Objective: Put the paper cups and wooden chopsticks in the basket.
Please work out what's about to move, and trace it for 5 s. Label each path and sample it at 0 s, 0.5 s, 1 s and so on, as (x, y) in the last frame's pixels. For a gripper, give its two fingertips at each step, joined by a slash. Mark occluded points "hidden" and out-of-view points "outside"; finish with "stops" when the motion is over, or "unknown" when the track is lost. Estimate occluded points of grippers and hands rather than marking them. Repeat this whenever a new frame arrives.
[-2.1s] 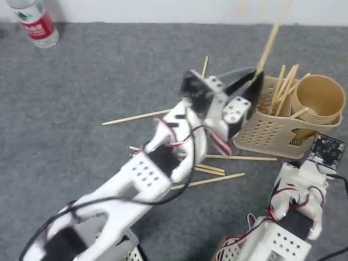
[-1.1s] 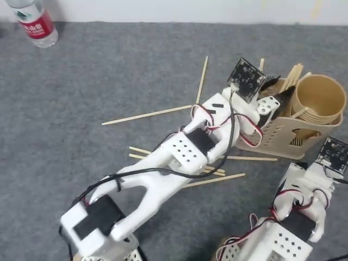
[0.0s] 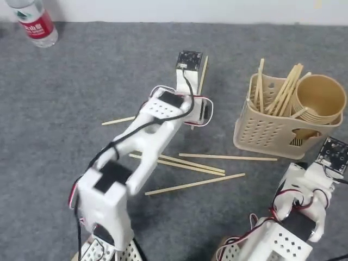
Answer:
wooden chopstick: (200, 92) (201, 93) (201, 93) (224, 83) (249, 67) (259, 54) (253, 91) (257, 173) (251, 198) stops
left gripper: (188, 104)/(207, 109) (193, 99)/(205, 102) (197, 95)/(204, 96) (217, 87)/(222, 89) (239, 72)/(244, 76) (237, 64)/(242, 69) (216, 97)/(220, 102) (203, 112)/(207, 116) (141, 116)/(149, 119) (113, 139)/(120, 140) (85, 161)/(91, 162)
right gripper: (298, 163)/(304, 163) (298, 163)/(304, 163) (298, 163)/(304, 163) (298, 163)/(304, 163) (298, 163)/(304, 163) (298, 163)/(304, 163) (298, 162)/(304, 162) (293, 153)/(299, 153) (276, 156)/(283, 154) (257, 161)/(263, 153) (239, 166)/(243, 152)

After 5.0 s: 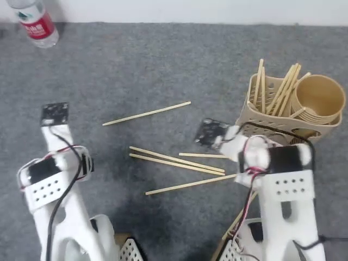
wooden chopstick: (177, 159) (177, 159) (177, 159) (176, 156) (170, 137) (197, 92) (276, 24) (277, 33) (279, 41) (272, 68) (262, 100)
left gripper: (85, 161)/(91, 162) (69, 173)/(75, 173) (59, 184)/(64, 184) (56, 189)/(61, 189) stops
right gripper: (239, 166)/(243, 152) (206, 167)/(209, 152) (187, 166)/(191, 152) (183, 160)/(185, 152) (179, 141)/(181, 136) (203, 103)/(207, 100) (274, 48)/(283, 47) (273, 60)/(281, 59) (271, 72)/(279, 72) (254, 105)/(265, 96) (235, 147)/(250, 125)

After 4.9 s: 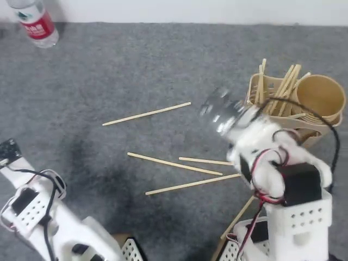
wooden chopstick: (251, 198) (251, 198) (251, 198) (251, 198) (250, 197) (234, 188) (192, 164) (183, 114) (229, 67) (268, 40) (271, 65)
wooden chopstick: (228, 164) (228, 164) (228, 164) (228, 164) (228, 173) (222, 191) (191, 165) (188, 117) (232, 72) (269, 44) (273, 67)
right gripper: (231, 142)/(249, 121) (251, 163)/(256, 144) (258, 175)/(259, 157) (263, 180)/(255, 161) (260, 186)/(254, 170) (248, 186)/(245, 181) (224, 166)/(224, 161) (216, 134)/(221, 127) (240, 89)/(247, 85) (264, 64)/(272, 63) (269, 80)/(285, 78)

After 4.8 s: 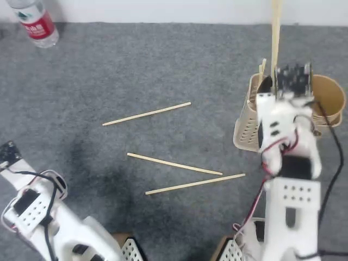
wooden chopstick: (275, 44) (265, 98) stops
wooden chopstick: (275, 46) (269, 98) stops
wooden chopstick: (175, 164) (175, 164) (175, 164) (175, 164) (175, 164) (174, 166) (194, 139) (227, 94) (261, 48) (265, 65) (261, 98)
left gripper: (58, 189)/(63, 189) (58, 189)/(63, 189) (53, 194)/(58, 194) stops
right gripper: (269, 76)/(277, 76) (268, 85)/(297, 83) (222, 117)/(247, 104) (199, 151)/(211, 133) (187, 173)/(191, 157) (185, 171)/(187, 163) (201, 149)/(204, 145) (231, 114)/(235, 111) (260, 79)/(267, 77) (250, 93)/(262, 87) (231, 120)/(249, 107)

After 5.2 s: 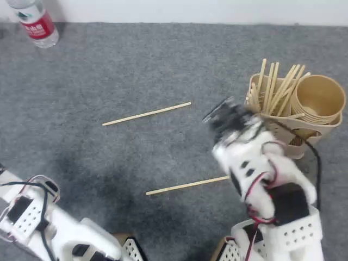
wooden chopstick: (195, 184) (195, 184) (195, 184) (218, 145) (247, 97) (275, 49) (278, 67) (278, 92) (279, 98) stops
left gripper: (52, 195)/(57, 195) (52, 195)/(57, 195) (53, 194)/(58, 194) (53, 194)/(58, 194) (53, 194)/(58, 194) (53, 194)/(58, 194) (53, 194)/(58, 194) (64, 167)/(72, 168) (96, 120)/(108, 130) (120, 111)/(132, 129) (125, 111)/(132, 124)
right gripper: (223, 130)/(244, 115) (208, 179)/(210, 161) (206, 188)/(204, 172) (224, 153)/(225, 142) (247, 110)/(251, 104) (270, 66)/(278, 65) (275, 63)/(297, 64) (268, 81)/(301, 82) (259, 116)/(283, 115) (259, 136)/(270, 134) (258, 138)/(267, 137)

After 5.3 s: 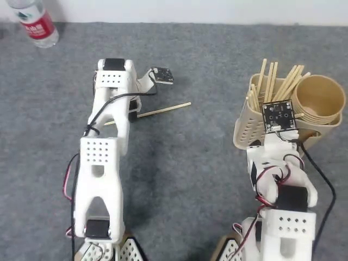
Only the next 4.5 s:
wooden chopstick: (147, 114) (150, 110) (154, 107) (181, 75) (251, 55) (289, 54) (289, 74) (282, 98) stops
left gripper: (128, 111)/(133, 120) (128, 114)/(132, 122) (128, 118)/(132, 124) (164, 93)/(172, 97) (242, 70)/(251, 74) (281, 68)/(288, 71) (250, 65)/(264, 72) (204, 61)/(228, 72) (234, 77)/(255, 86) (240, 87)/(257, 95)
right gripper: (258, 140)/(265, 139) (266, 141)/(273, 140) (274, 142)/(281, 142) (300, 151)/(306, 153) (311, 156)/(317, 158) (310, 153)/(315, 156) (305, 152)/(311, 154) (301, 150)/(307, 152) stops

